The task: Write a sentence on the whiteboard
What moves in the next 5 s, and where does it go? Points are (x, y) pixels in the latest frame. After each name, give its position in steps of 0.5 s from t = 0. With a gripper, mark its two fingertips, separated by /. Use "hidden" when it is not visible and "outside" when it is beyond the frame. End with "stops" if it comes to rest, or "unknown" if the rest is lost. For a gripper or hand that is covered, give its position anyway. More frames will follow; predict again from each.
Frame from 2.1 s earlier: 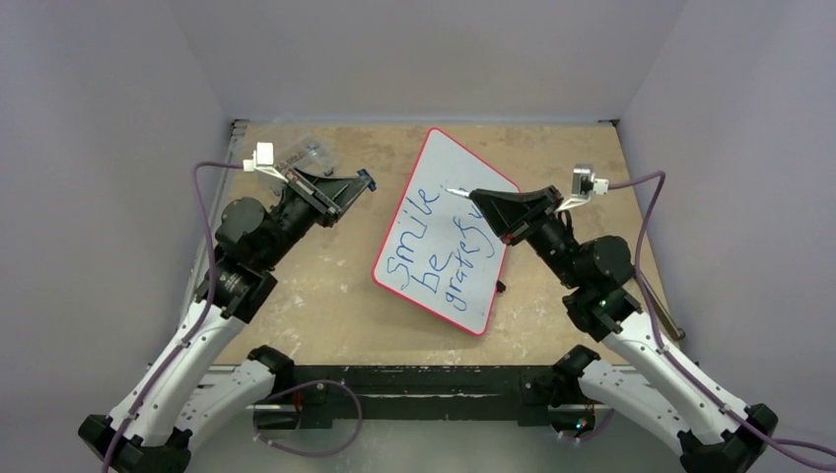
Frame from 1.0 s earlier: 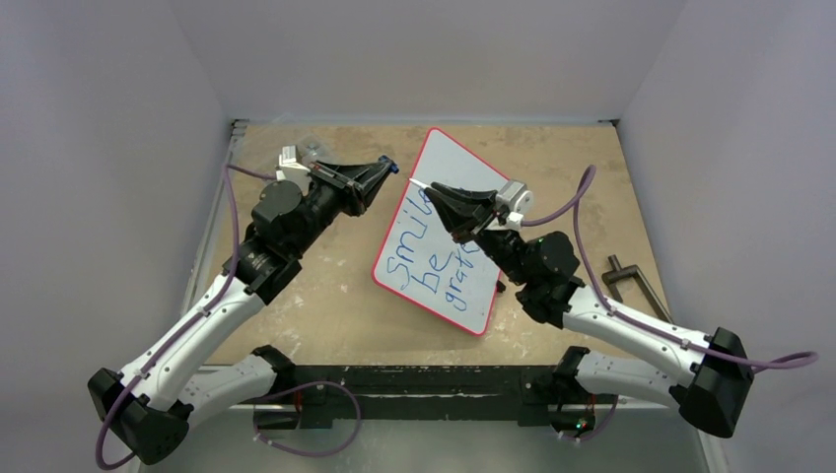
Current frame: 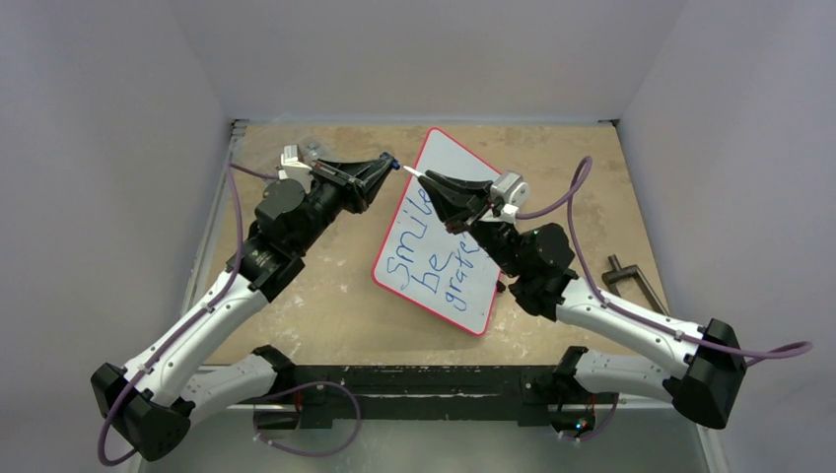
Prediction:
white marker pen: (436, 183) (432, 183) (428, 182) (422, 177) (413, 171) (402, 156) (393, 145) (391, 150) (409, 159) (423, 163) (429, 165)
blue marker cap: (389, 161) (389, 161) (389, 161) (387, 158) (379, 150) (367, 135) (355, 126) (355, 136) (375, 147) (390, 151) (395, 152)
robot's left gripper: (390, 161)/(390, 161) (392, 161)/(392, 161) (392, 161)/(392, 161) (390, 160)/(390, 160) (384, 154)/(384, 154) (374, 140)/(374, 140) (363, 130)/(363, 130) (391, 160)/(388, 152) (393, 181)/(389, 175) (402, 169)/(398, 165) (405, 159)/(403, 157)
robot's right gripper: (423, 177)/(424, 176) (419, 177)/(420, 176) (417, 177)/(418, 176) (408, 172)/(409, 171) (394, 164)/(395, 163) (381, 147)/(382, 146) (371, 135)/(372, 134) (373, 142)/(374, 141) (393, 154)/(394, 153) (415, 157)/(416, 156) (418, 160)/(419, 160)

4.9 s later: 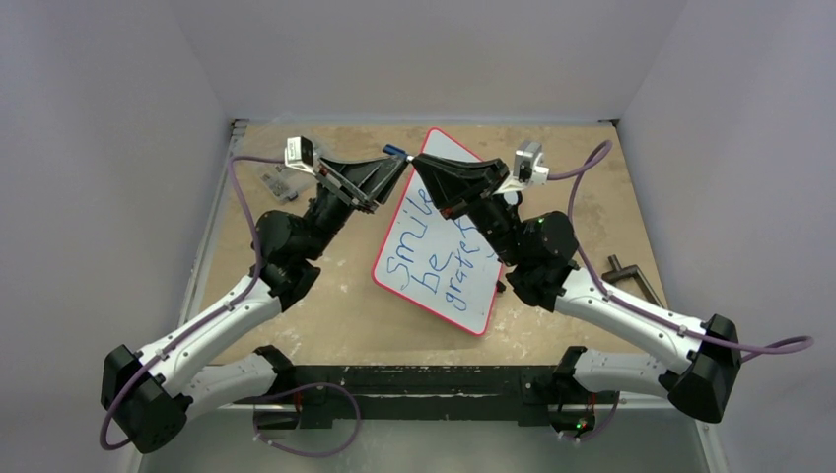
white marker pen: (428, 165) (429, 166) (416, 170) (369, 177) (318, 219) (315, 268) (335, 297) (347, 302) stops
blue marker cap: (395, 152) (395, 152) (379, 158) (326, 166) (281, 209) (292, 254) (316, 281) (330, 283) stops
robot's left gripper: (405, 159)/(402, 157) (412, 156)/(411, 155) (405, 157)/(404, 157) (347, 166)/(347, 166) (296, 211)/(297, 210) (302, 258)/(303, 257) (324, 285)/(326, 284) (334, 287)/(337, 285) (324, 293)/(340, 277) (281, 254)/(312, 238) (249, 239)/(290, 235)
robot's right gripper: (418, 160)/(418, 159) (418, 164)/(419, 163) (412, 179)/(437, 161) (445, 191)/(477, 179) (447, 224)/(482, 215) (460, 242)/(495, 235) (465, 251)/(500, 244) (464, 256)/(499, 248) (465, 255)/(499, 248) (491, 246)/(523, 240) (523, 249)/(553, 245)

